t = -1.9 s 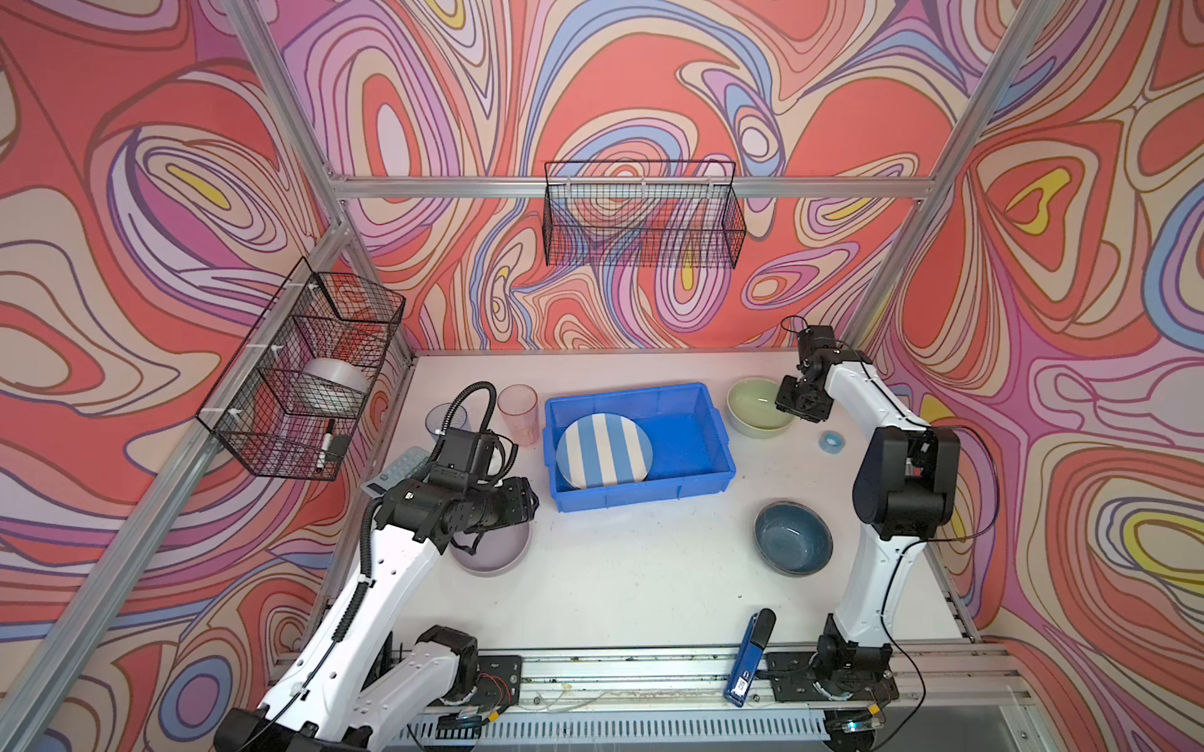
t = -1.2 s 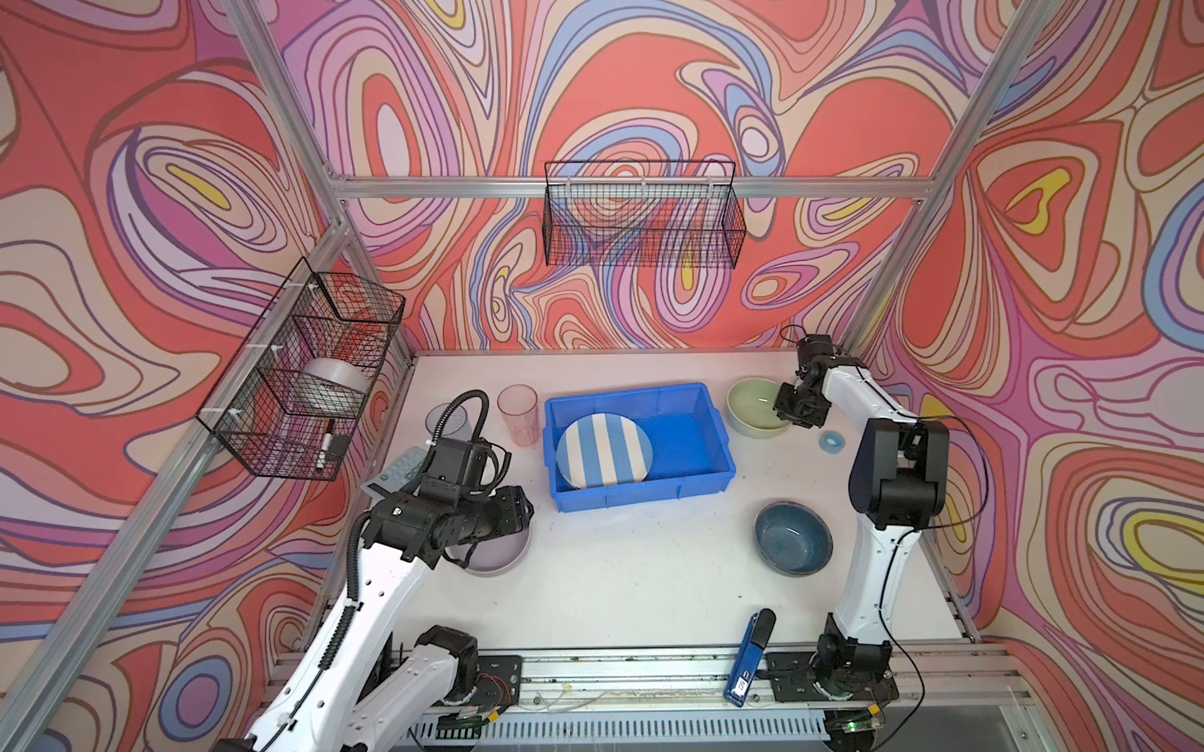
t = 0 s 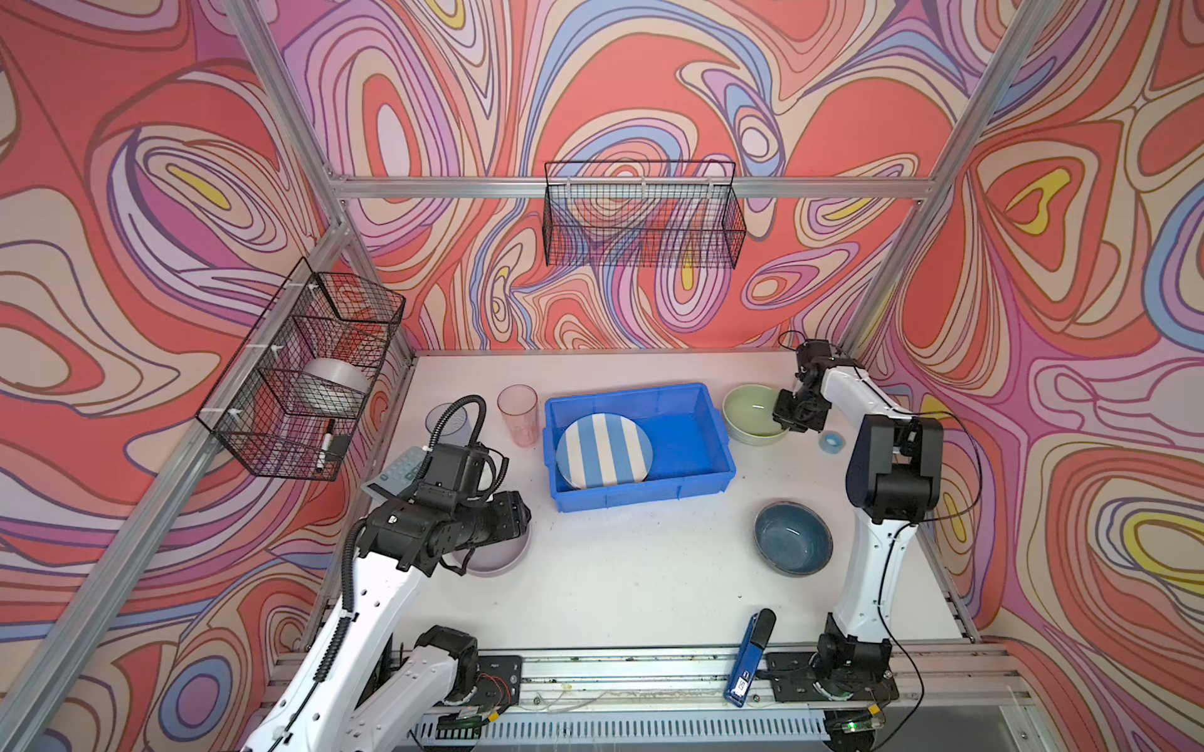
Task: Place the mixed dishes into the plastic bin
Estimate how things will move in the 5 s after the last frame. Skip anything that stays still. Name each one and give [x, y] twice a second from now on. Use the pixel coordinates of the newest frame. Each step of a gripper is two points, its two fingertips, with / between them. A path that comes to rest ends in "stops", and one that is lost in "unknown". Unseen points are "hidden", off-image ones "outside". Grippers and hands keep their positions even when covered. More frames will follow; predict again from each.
light green bowl: [756, 414] [730, 398] [703, 382] [652, 394] [619, 412] [608, 424] [602, 429] stops
robot's left gripper: [501, 522]/[529, 514] [493, 524]/[531, 515] [489, 526]/[532, 516] [486, 532]/[530, 521] stops
robot's right gripper: [784, 427]/[788, 428] [793, 408]/[796, 409] [755, 392]/[758, 393] [674, 395]/[677, 395] [646, 415]/[649, 415] [634, 428]/[638, 427] [631, 429]/[634, 429] [629, 433]/[632, 433] [629, 434]/[632, 433] [627, 437]/[638, 436] [633, 421]/[662, 417]

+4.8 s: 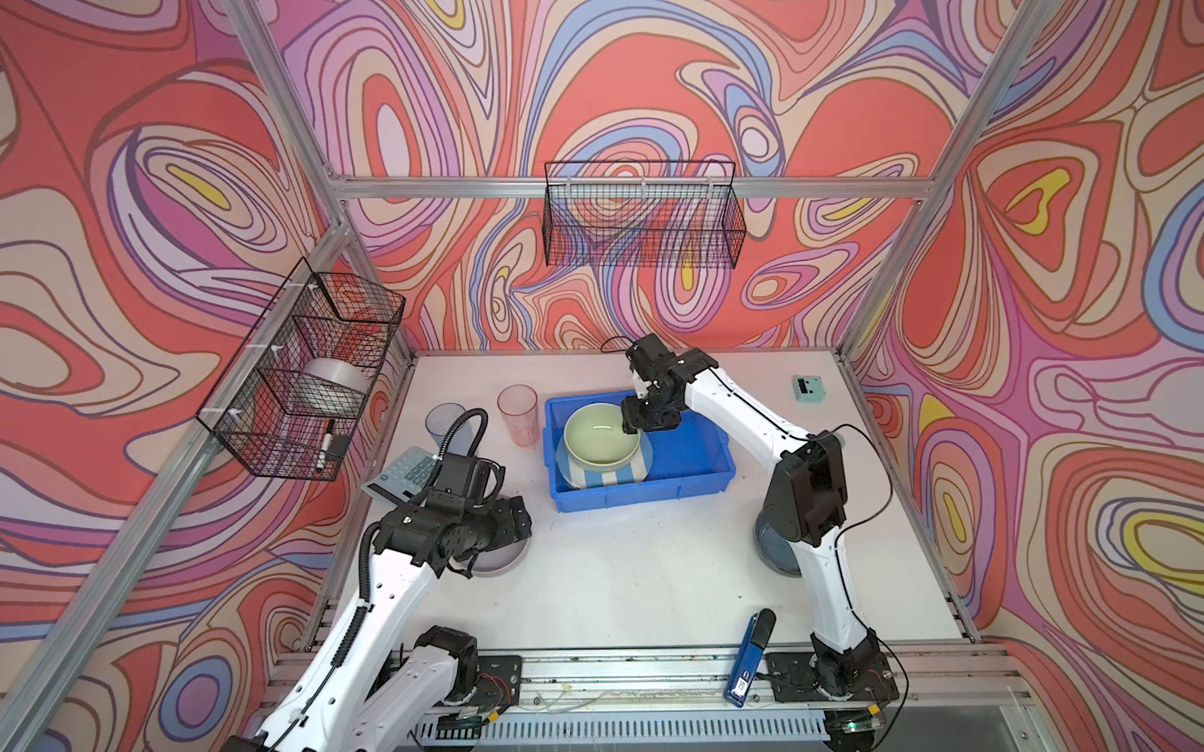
lavender bowl: [491, 538] [491, 538] [491, 535] [497, 534] [511, 534] [512, 523] [513, 492] [533, 451] [564, 414] [600, 415] [602, 421]
robot's left gripper: [486, 535]/[528, 520] [466, 540]/[508, 517] [449, 575]/[488, 545] [463, 582]/[484, 563] [478, 566]/[481, 564] [472, 567]/[475, 565] [464, 529]/[467, 527] [496, 467]/[499, 466] [526, 424]/[529, 423] [564, 421]/[567, 420] [566, 424]/[569, 424]
robot's right gripper: [625, 429]/[650, 427] [648, 433]/[677, 428] [650, 447]/[678, 442] [657, 449]/[687, 443] [667, 459]/[697, 454] [672, 461]/[703, 456] [679, 464]/[711, 460] [690, 477]/[722, 474] [697, 480]/[729, 478] stops

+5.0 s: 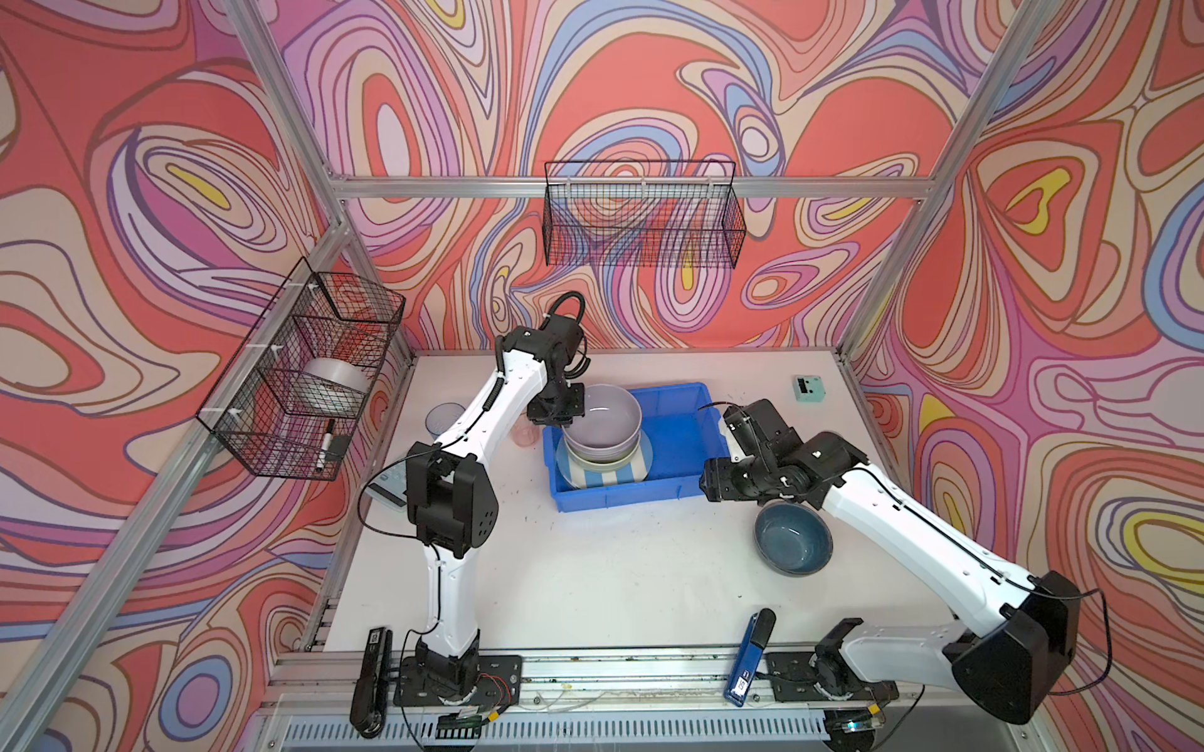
robot's left gripper: [566, 424]/[569, 424] [569, 428]/[572, 428] [568, 429]/[571, 429] [566, 429]/[574, 429] [563, 424]/[574, 423] [564, 427]/[570, 427] [564, 426]/[570, 426] [540, 426]/[572, 426] [495, 478]/[543, 478] [481, 500]/[530, 497] [472, 505]/[523, 503]
robot's right gripper: [701, 485]/[734, 484] [701, 484]/[733, 483] [700, 484]/[733, 483] [700, 484]/[733, 483] [705, 486]/[738, 485] [713, 490]/[748, 490] [722, 496]/[758, 497] [743, 515]/[775, 516] [756, 534]/[778, 536] [749, 533]/[762, 535] [758, 533]/[762, 534]

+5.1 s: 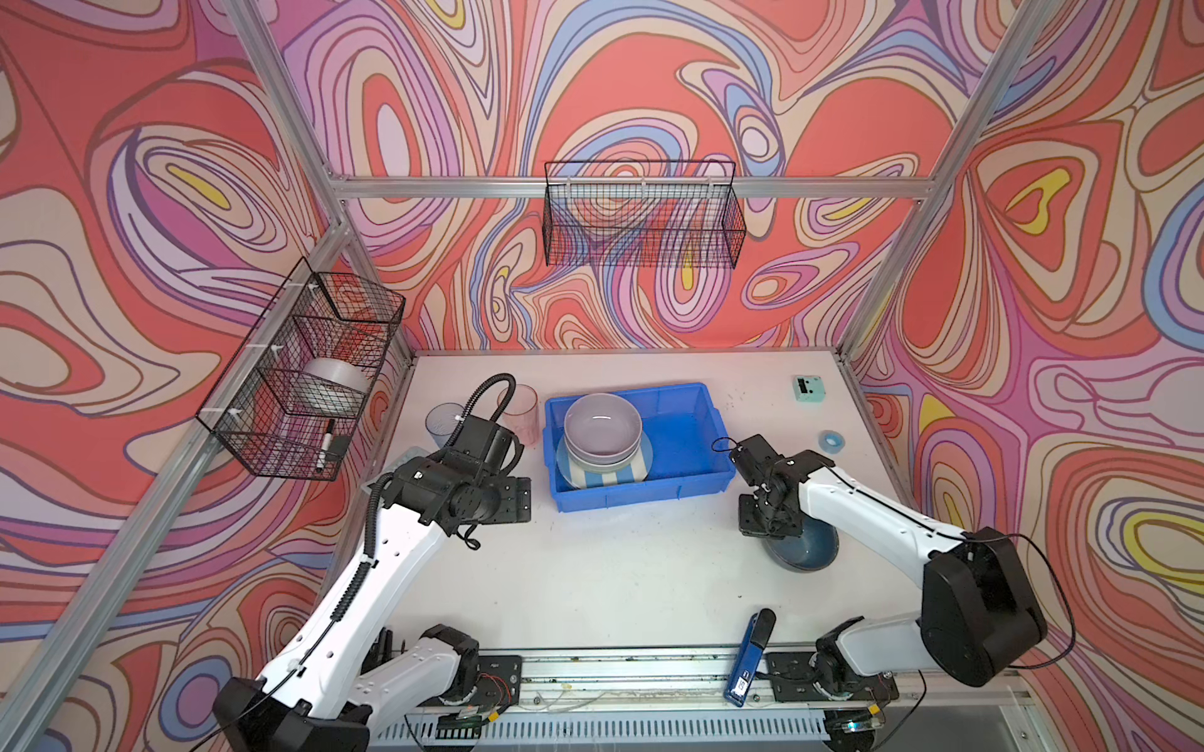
dark blue bowl: [800, 536] [798, 489] [744, 432] [665, 408] [608, 418] stops
robot's right gripper: [759, 531]/[763, 531] [756, 483]/[760, 483] [705, 434]/[709, 434] [632, 420]/[635, 418] [595, 441]/[598, 438] [596, 447]/[597, 443] [590, 450]/[592, 447] [587, 449]/[590, 443] [585, 449]/[592, 434] [582, 446]/[591, 430] [593, 428]/[610, 411]

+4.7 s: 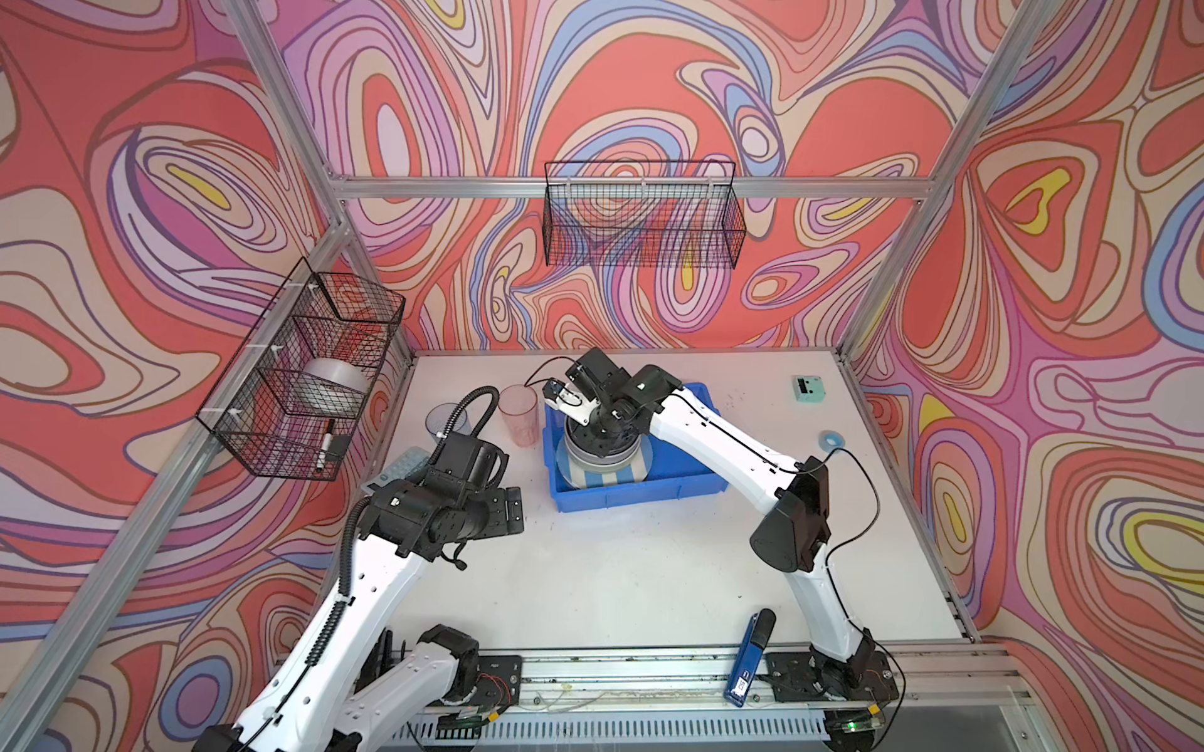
translucent grey-blue cup: [451, 434] [451, 434] hidden [451, 434] [451, 434] [454, 437] [461, 437] [463, 438] [461, 429] [468, 423] [541, 423]
robot's left gripper: [462, 519]/[516, 511] [463, 511]/[514, 500] [448, 474]/[487, 456] [434, 454]/[462, 438] [429, 445]/[450, 432] [428, 440]/[448, 428] [437, 436]/[445, 431] [442, 436]/[444, 435] [435, 432]/[437, 431] [432, 435]/[434, 433] [519, 418]/[522, 418]
robot's right gripper: [583, 442]/[593, 427] [608, 422]/[632, 405] [660, 446]/[689, 436] [670, 469]/[700, 462] [668, 480]/[696, 472] [666, 484]/[694, 476] [669, 483]/[696, 475] [670, 484]/[697, 477] [672, 479]/[698, 473] [668, 459]/[692, 453] [670, 426]/[693, 424]

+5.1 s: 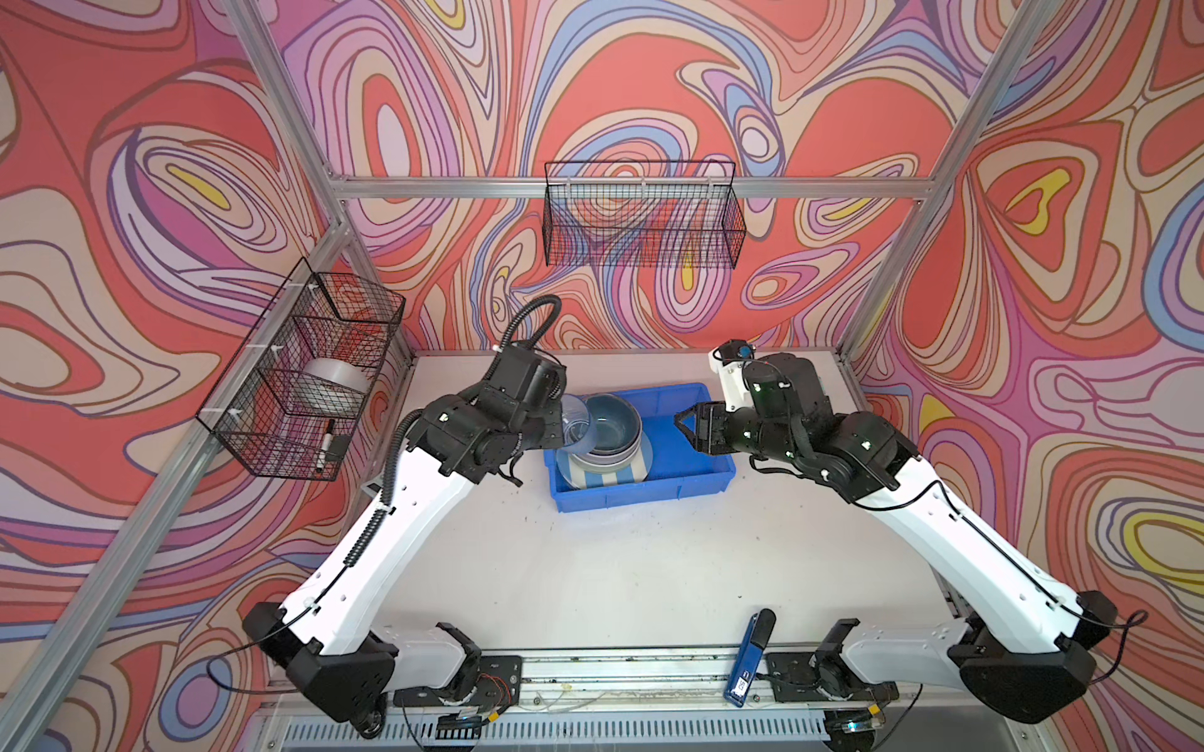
translucent grey-blue cup: [566, 423] [623, 431] [638, 431] [647, 431] [650, 431] [652, 431] [657, 432] [668, 427] [693, 406] stops
robot's left gripper: [541, 419]/[544, 419] [600, 418]/[603, 418] [612, 417]/[615, 417] [619, 418]/[622, 418] [620, 419]/[623, 420] [625, 421]/[628, 422] [623, 439]/[643, 442] [565, 463]/[604, 464] [523, 484]/[570, 482] [514, 493]/[561, 491] [513, 496]/[559, 493]
robot's right gripper: [676, 419]/[698, 418] [660, 421]/[683, 420] [656, 422]/[674, 422] [657, 422]/[667, 422] [656, 425]/[666, 425] [660, 428]/[667, 428] [673, 431]/[675, 431] [706, 418]/[708, 418] [717, 402]/[719, 402] [708, 395]/[710, 395] [706, 396]/[708, 396]

